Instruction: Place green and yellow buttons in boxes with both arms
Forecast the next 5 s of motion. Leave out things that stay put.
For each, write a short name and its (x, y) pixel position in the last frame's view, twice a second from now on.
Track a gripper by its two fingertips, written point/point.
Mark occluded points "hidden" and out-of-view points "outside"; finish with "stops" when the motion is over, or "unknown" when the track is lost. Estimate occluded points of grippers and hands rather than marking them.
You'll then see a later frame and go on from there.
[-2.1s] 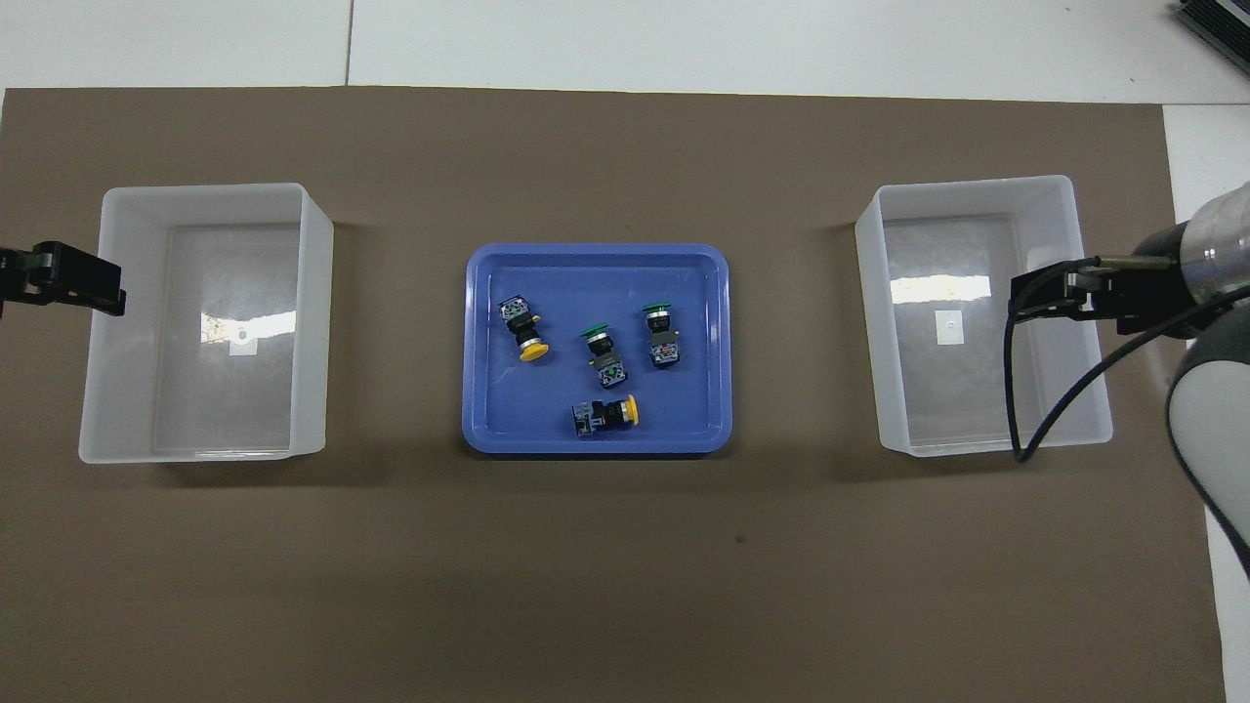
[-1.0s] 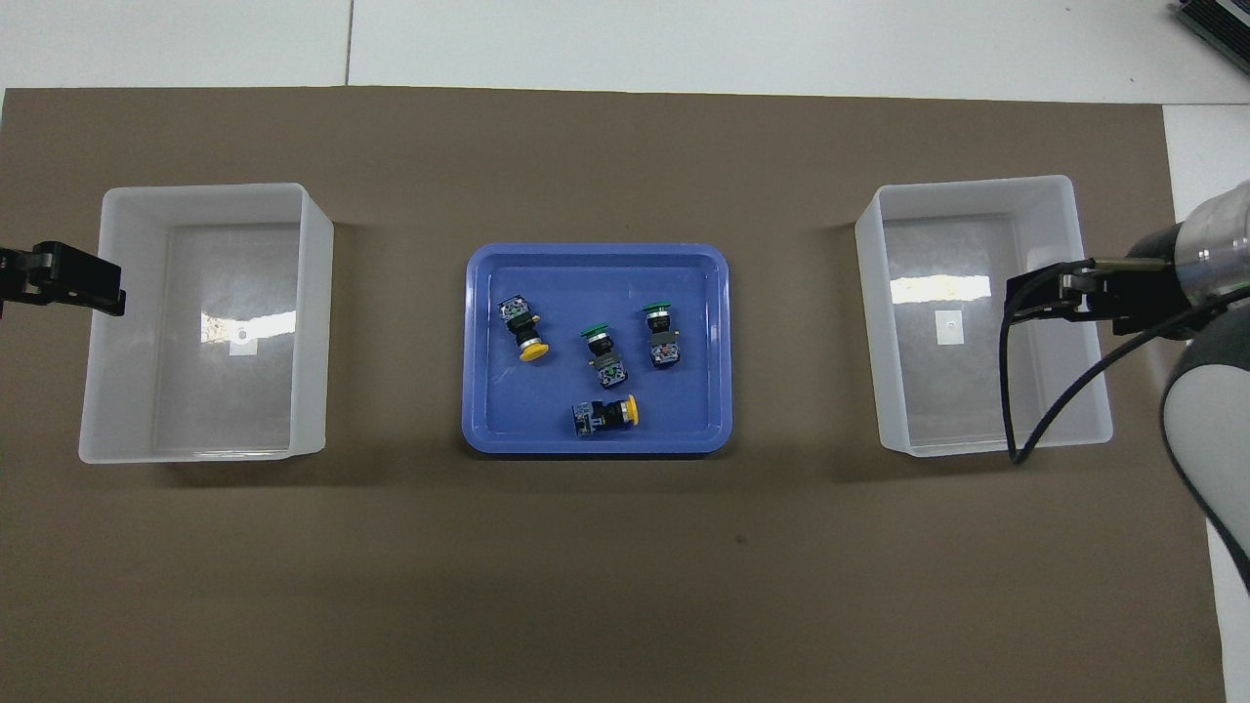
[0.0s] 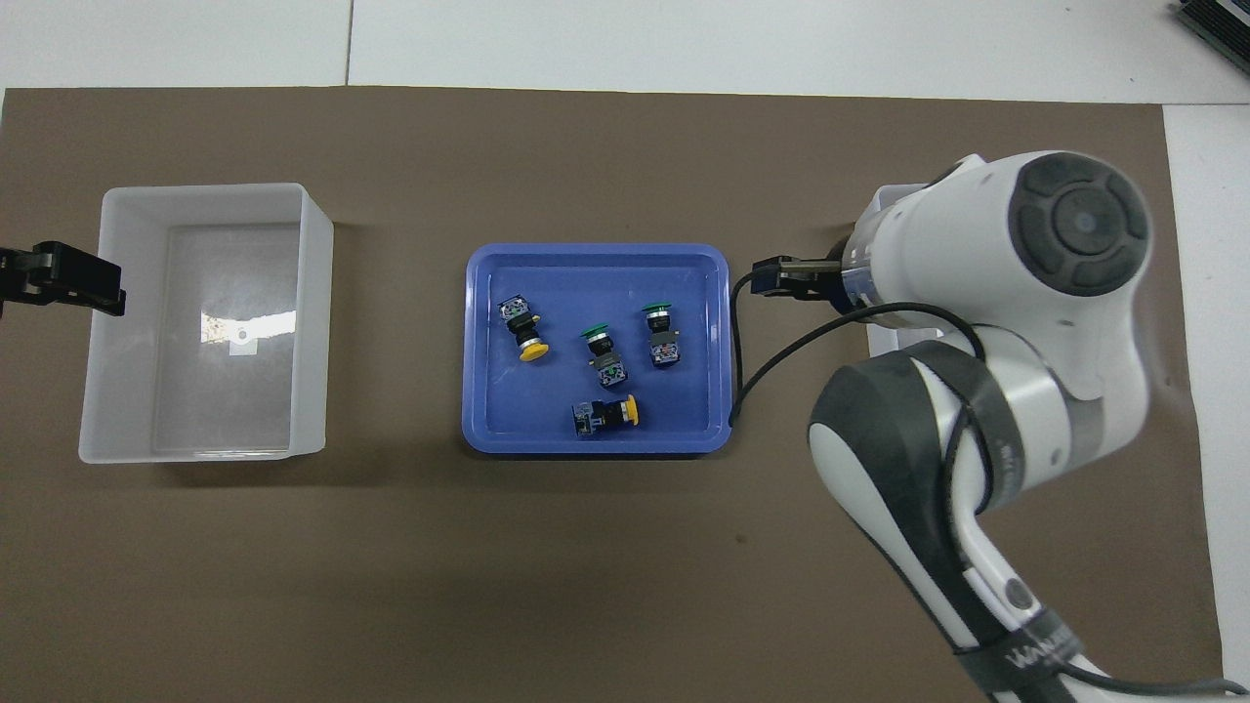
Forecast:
green push button: (662, 334) (662, 334) hidden hidden (664, 331) (692, 301) (804, 256) (924, 238) (947, 251) (954, 266) (950, 272)
robot's left gripper: (110, 302)/outside (110, 302)/outside (110, 302)/outside (111, 302)/outside (163, 310)/(49, 308) (345, 330)/(254, 339) (470, 341)/(395, 361) (530, 346)/(463, 371) (553, 338)/(494, 367) (547, 325)/(504, 352) (538, 328)/(519, 340)
robot's right gripper: (860, 292)/(775, 286) (745, 304)/(669, 301) (705, 320)/(636, 321) (698, 337)/(632, 338) (681, 335)/(648, 336) (706, 306)/(676, 305) (820, 265)/(788, 262) (955, 244)/(921, 246) (975, 259)/(944, 261) (967, 278)/(938, 278) (981, 271)/(928, 272)

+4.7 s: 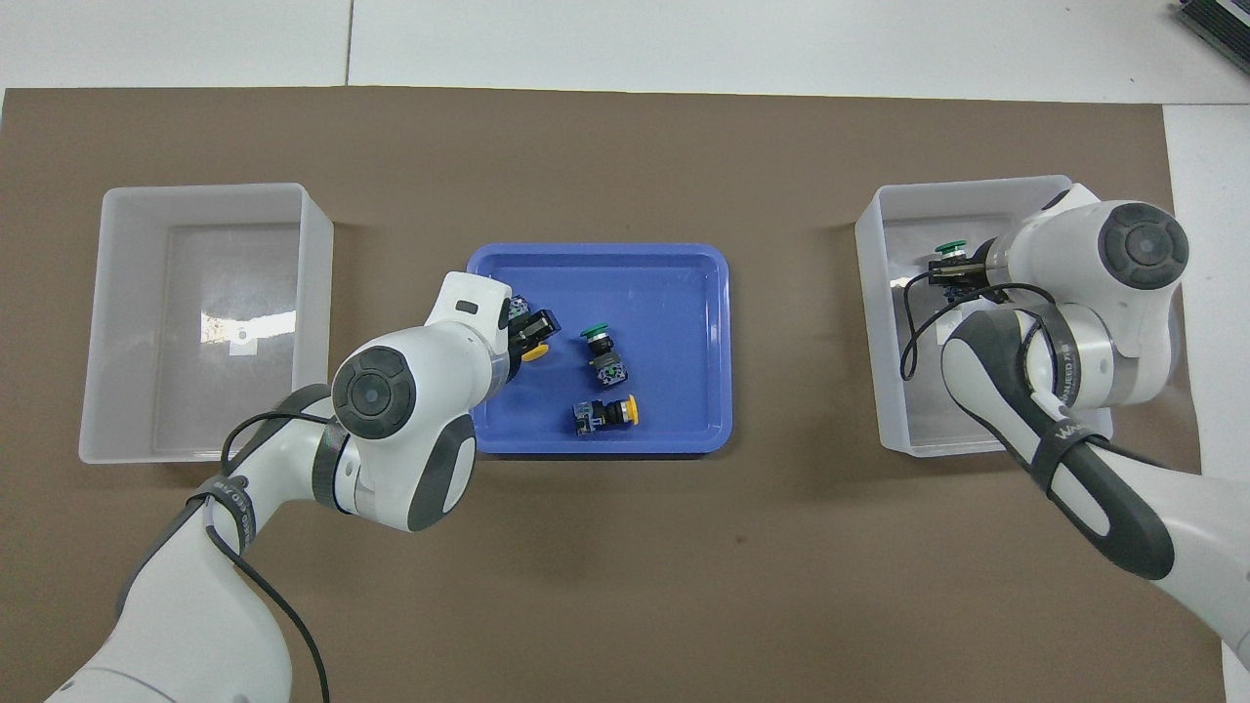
yellow push button: (523, 328) (526, 328) (509, 308) (379, 270) (229, 267) (272, 390) (285, 416) hidden hidden hidden (285, 416)
green push button: (603, 355) (603, 355) (603, 355) (603, 355) (603, 355) hidden (613, 353) (702, 304) (827, 256) (950, 246) (989, 257)
robot's left gripper: (545, 324)/(508, 348) (538, 328)/(519, 340) (539, 316)/(518, 329) (398, 267)/(372, 277) (225, 271)/(198, 274) (240, 287)/(183, 290) (283, 263)/(203, 271) (387, 273)/(311, 300) (480, 285)/(444, 352) (513, 351)/(504, 425) (550, 394)/(555, 465)
robot's right gripper: (967, 277)/(938, 278) (993, 264)/(924, 265) (961, 252)/(885, 249) (847, 265)/(771, 261) (705, 299)/(633, 297) (643, 333)/(574, 337) (645, 353)/(595, 359) (682, 313)/(651, 314) (840, 255)/(804, 254) (976, 257)/(941, 264) (1007, 259)/(974, 267)

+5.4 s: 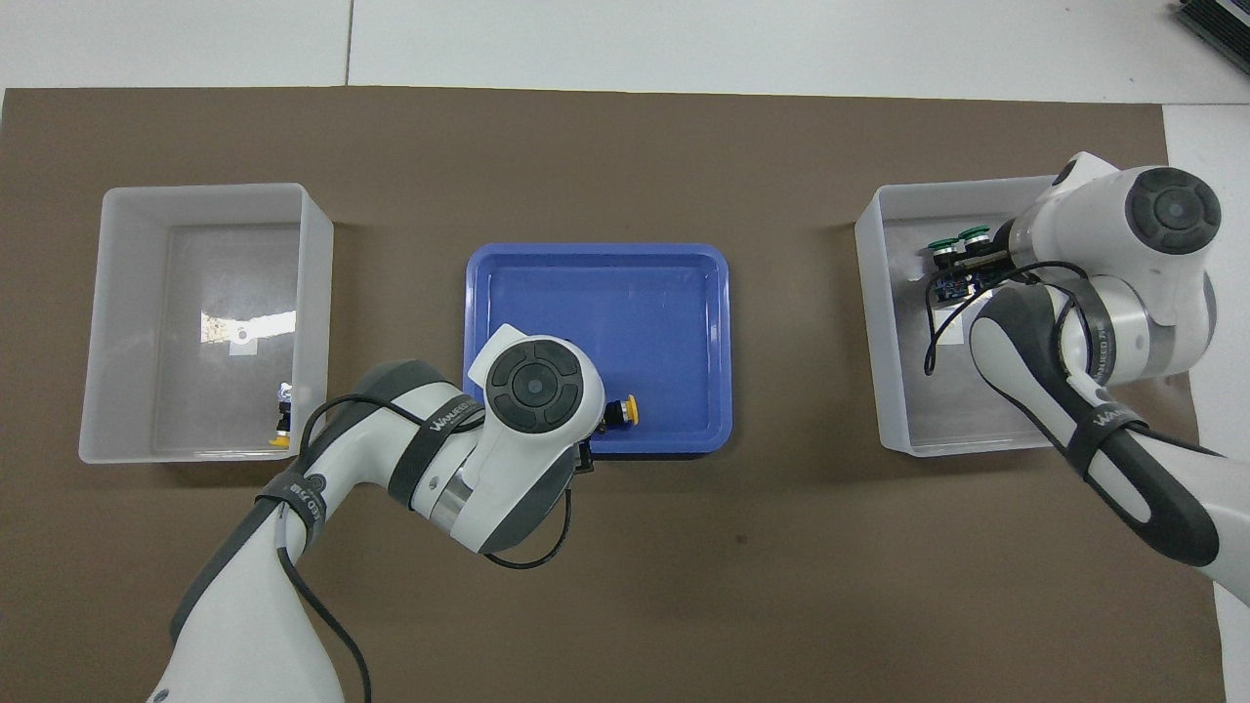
yellow push button: (605, 414) (605, 414) (605, 414) hidden hidden hidden (395, 238) (252, 228) (163, 264) (153, 310) (199, 326)
robot's left gripper: (567, 372)/(579, 440) (586, 371)/(600, 438) (593, 375)/(606, 434) (597, 388)/(603, 412) (584, 361)/(588, 385) (520, 274)/(522, 300) (390, 211)/(382, 238) (259, 206)/(238, 225) (174, 257)/(146, 265) (154, 312)/(124, 317) (165, 295)/(96, 304)
robot's right gripper: (989, 259)/(958, 266) (995, 249)/(940, 260) (1024, 238)/(944, 240) (1056, 270)/(964, 263) (1065, 276)/(971, 269) (1067, 271)/(971, 264) (1071, 265)/(975, 259) (1084, 267)/(984, 259) (1108, 293)/(1004, 281) (1125, 315)/(1018, 308) (1118, 323)/(1013, 317)

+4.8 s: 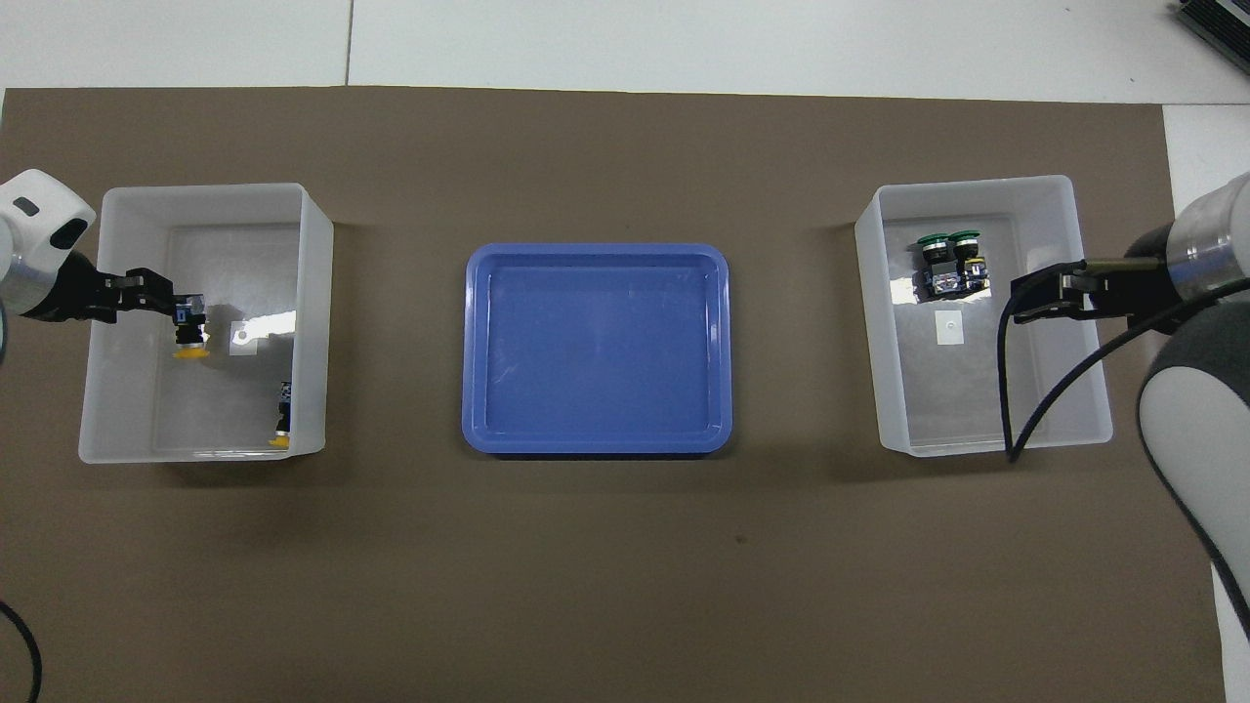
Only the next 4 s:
yellow push button: (189, 326) (217, 326) stops
robot's left gripper: (165, 304)/(108, 312) (151, 268)/(74, 274) (143, 251)/(55, 251) (152, 261)/(41, 254) (166, 281)/(58, 274) stops

